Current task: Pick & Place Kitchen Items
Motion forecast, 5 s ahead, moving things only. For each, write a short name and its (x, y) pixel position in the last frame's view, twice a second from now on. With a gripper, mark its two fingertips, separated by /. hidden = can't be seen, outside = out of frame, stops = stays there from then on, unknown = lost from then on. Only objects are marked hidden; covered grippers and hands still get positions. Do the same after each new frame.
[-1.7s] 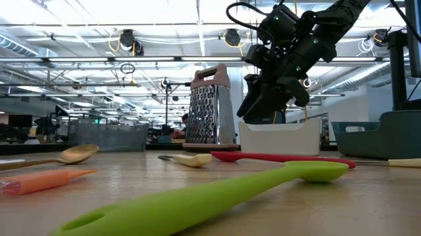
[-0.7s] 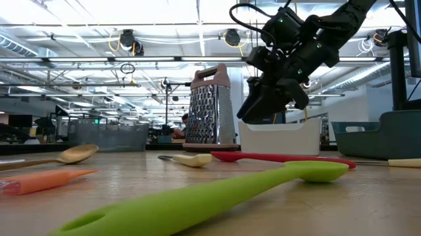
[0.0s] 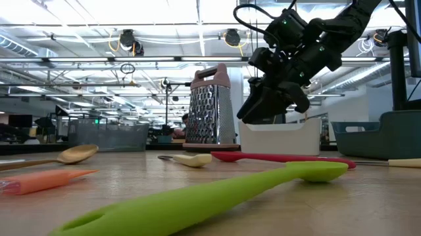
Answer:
red utensil with clear handle: hidden hidden hidden hidden hidden (92, 55) (107, 78) (108, 107) (105, 134) (107, 141) hidden
robot's left gripper: outside outside outside outside outside (59, 70)/(59, 71) (86, 85)/(87, 86) (97, 113)/(99, 114) (84, 135)/(85, 136) (80, 135)/(84, 139) (82, 112)/(87, 117)

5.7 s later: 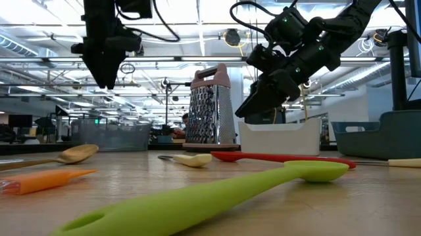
orange spatula with clear handle: (37, 181) (37, 181) (37, 181) (37, 181) (37, 181) (37, 181) (37, 181) (37, 181) (37, 182) (37, 178) (52, 159)
robot's left gripper: (102, 89)/(109, 90) (123, 76)/(131, 71) (124, 58)/(132, 47) (105, 48)/(114, 32) (53, 111)/(58, 88) (82, 155)/(100, 144) (49, 173)/(72, 164) (53, 181)/(75, 171) (56, 185)/(76, 174) (61, 204)/(64, 203) (93, 165)/(93, 164)
robot's right gripper: (241, 114)/(239, 113) (241, 114)/(239, 113) (241, 114)/(239, 113) (241, 114)/(239, 113) (240, 113)/(238, 111) (233, 103)/(231, 101) stops

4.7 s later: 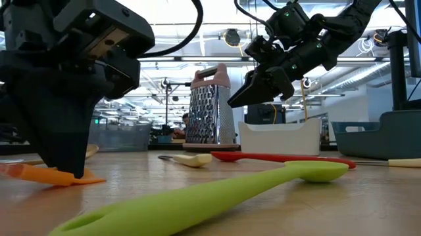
orange spatula with clear handle: (37, 174) (62, 149) (79, 129) (89, 123) (99, 117) (109, 111) (107, 122) (104, 133) (104, 141) (109, 146) (116, 148)
robot's left gripper: (67, 203)/(68, 203) (115, 130)/(115, 130) (134, 110)/(134, 110) (133, 95)/(134, 95) (140, 92)/(140, 92) (133, 96)/(133, 96) (125, 121)/(126, 122) (124, 131)/(124, 131) (122, 130)/(125, 132) (130, 128)/(133, 130) (157, 127)/(161, 127)
robot's right gripper: (234, 104)/(232, 102) (233, 104)/(232, 102) (233, 103)/(231, 102) (233, 103)/(231, 101) (233, 103)/(231, 101) (237, 105)/(236, 105) (238, 106)/(238, 108) stops

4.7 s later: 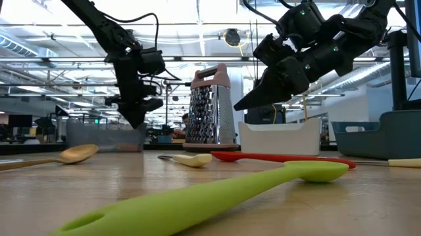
orange spatula with clear handle: (111, 147) (120, 148) (129, 148) (137, 148) stops
translucent gray bin: (106, 136) (116, 137) (127, 137) (136, 137) stops
knife with cream handle: (393, 163) (393, 163) (393, 163) (393, 163) (393, 163) (393, 163) (393, 163) (393, 163) (394, 162) (395, 162) (374, 128)
teal bin: (380, 136) (380, 136) (380, 136) (379, 137) (374, 138) stops
robot's left gripper: (139, 129)/(143, 130) (173, 120)/(176, 120) (196, 105)/(199, 104) (201, 101)/(203, 100) (203, 99)/(205, 98) (203, 98)/(206, 97) (205, 95)/(208, 94) (204, 97)/(207, 96) (200, 102)/(203, 101) stops
robot's right gripper: (240, 106)/(238, 107) (243, 108)/(240, 109) (257, 112)/(252, 114) (318, 123)/(312, 126) outside/(409, 149) (402, 126)/(389, 132) outside (406, 157)/(397, 157) outside/(418, 172) (397, 167)/(395, 167) (336, 106)/(335, 107)

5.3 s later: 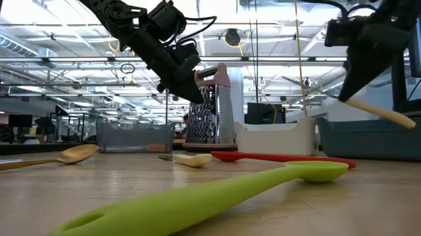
knife with cream handle: (362, 107) (388, 113) (402, 122) (391, 126) (394, 126) (399, 126) (410, 125) (412, 127) stops
robot's right gripper: (343, 96)/(343, 96) (386, 108)/(386, 107) (406, 117)/(406, 117) (379, 121)/(379, 121) (391, 121)/(390, 120) (390, 121)/(389, 121) (410, 120)/(409, 120) (393, 123)/(392, 122) (388, 123)/(385, 121) (371, 123)/(369, 122) (315, 110)/(313, 111)

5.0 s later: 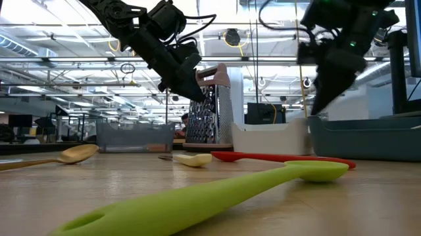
knife with cream handle: (187, 159) (187, 159) (187, 159) (190, 159) (193, 158) (192, 159) (197, 149) (222, 105) (243, 68) (246, 62) (247, 60)
robot's left gripper: (202, 100)/(205, 99) (193, 112)/(192, 112) (189, 102)/(182, 102) (185, 142)/(177, 143) (191, 157)/(175, 164) (179, 161)/(174, 162) (181, 157)/(180, 158) (208, 108)/(207, 109) (235, 70)/(234, 70) (238, 63)/(238, 63) (234, 71)/(234, 72)
robot's right gripper: (315, 110)/(313, 111) (286, 94)/(286, 98) (288, 105)/(288, 108) (285, 103)/(286, 106) (286, 103)/(286, 106) (286, 103)/(286, 106) (281, 99)/(282, 102) (262, 92)/(260, 96) (242, 77)/(238, 76) (238, 71)/(236, 70) (238, 69)/(237, 67)

